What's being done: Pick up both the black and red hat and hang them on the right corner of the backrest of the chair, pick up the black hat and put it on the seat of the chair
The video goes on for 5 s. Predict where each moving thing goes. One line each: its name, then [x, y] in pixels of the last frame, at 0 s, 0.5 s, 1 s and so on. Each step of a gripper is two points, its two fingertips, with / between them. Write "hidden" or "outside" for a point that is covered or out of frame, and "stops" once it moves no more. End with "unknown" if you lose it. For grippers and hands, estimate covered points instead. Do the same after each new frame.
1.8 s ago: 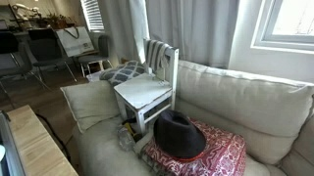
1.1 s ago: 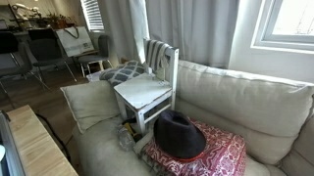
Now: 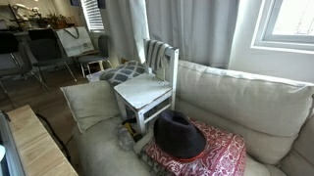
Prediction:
gripper: [103, 9]/[77, 7] [103, 10]/[77, 8] [128, 53]/[104, 50] [157, 80]/[137, 79] [168, 92]/[148, 91] [174, 107]/[154, 104] [176, 117]/[157, 114] [174, 119]/[162, 117] [171, 120]/[169, 120] [178, 118]/[177, 117] [184, 115]/[182, 115]

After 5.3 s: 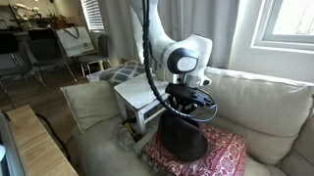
black hat: [183, 135] [183, 138] [182, 139] [182, 139] [183, 136] [184, 128] [182, 103] [180, 78] [176, 60] [168, 61] [170, 62]
gripper: [180, 118]/[176, 116] [173, 124]/[161, 119] [174, 125]/[161, 121] [171, 126]/[167, 124] [174, 123]/[172, 122] [182, 112]/[180, 111] [185, 93]/[183, 91] [184, 59]/[182, 57] [179, 47]/[177, 45] [170, 50]/[168, 48] [173, 58]/[165, 51]

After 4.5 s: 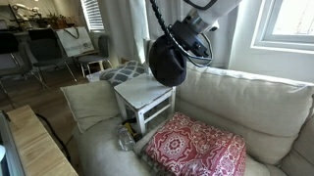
black hat: [168, 61] [170, 62] [172, 64] [174, 66] [174, 66] [174, 66] [174, 66] [174, 66] [174, 66] [176, 66] [184, 66]
gripper: [170, 50]/[168, 48] [174, 58]/[166, 52] [185, 63]/[171, 51] [186, 57]/[171, 46] [184, 48]/[169, 37] [178, 49]/[164, 37] [177, 49]/[166, 39] [175, 48]/[169, 42] [176, 48]/[169, 42] [174, 47]/[174, 46] [181, 45]/[181, 45]

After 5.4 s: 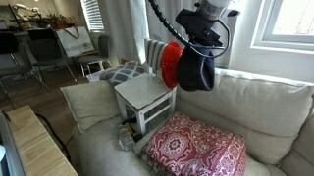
black hat: [195, 66] [188, 82] [172, 94] [153, 96] [147, 88] [133, 86] [125, 85] [123, 87] [126, 86] [134, 84] [140, 83]
gripper: [191, 44]/[190, 44] [194, 52]/[194, 52] [169, 70]/[168, 69] [158, 72]/[158, 71] [149, 65]/[148, 64] [125, 63]/[125, 63] [114, 62]/[113, 62] [110, 68]/[109, 68] [113, 71]/[113, 71] [129, 66]/[128, 66] [119, 69]/[118, 69]

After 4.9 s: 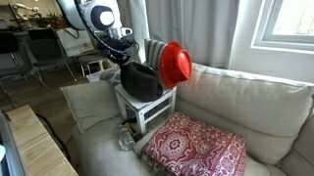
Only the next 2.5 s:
black hat: [141, 82] [138, 85] stops
gripper: [123, 69]/[122, 69] [116, 70]/[115, 70] [119, 70]/[110, 69] [119, 59]/[104, 54] [125, 39]/[108, 29] [138, 22]/[117, 11]

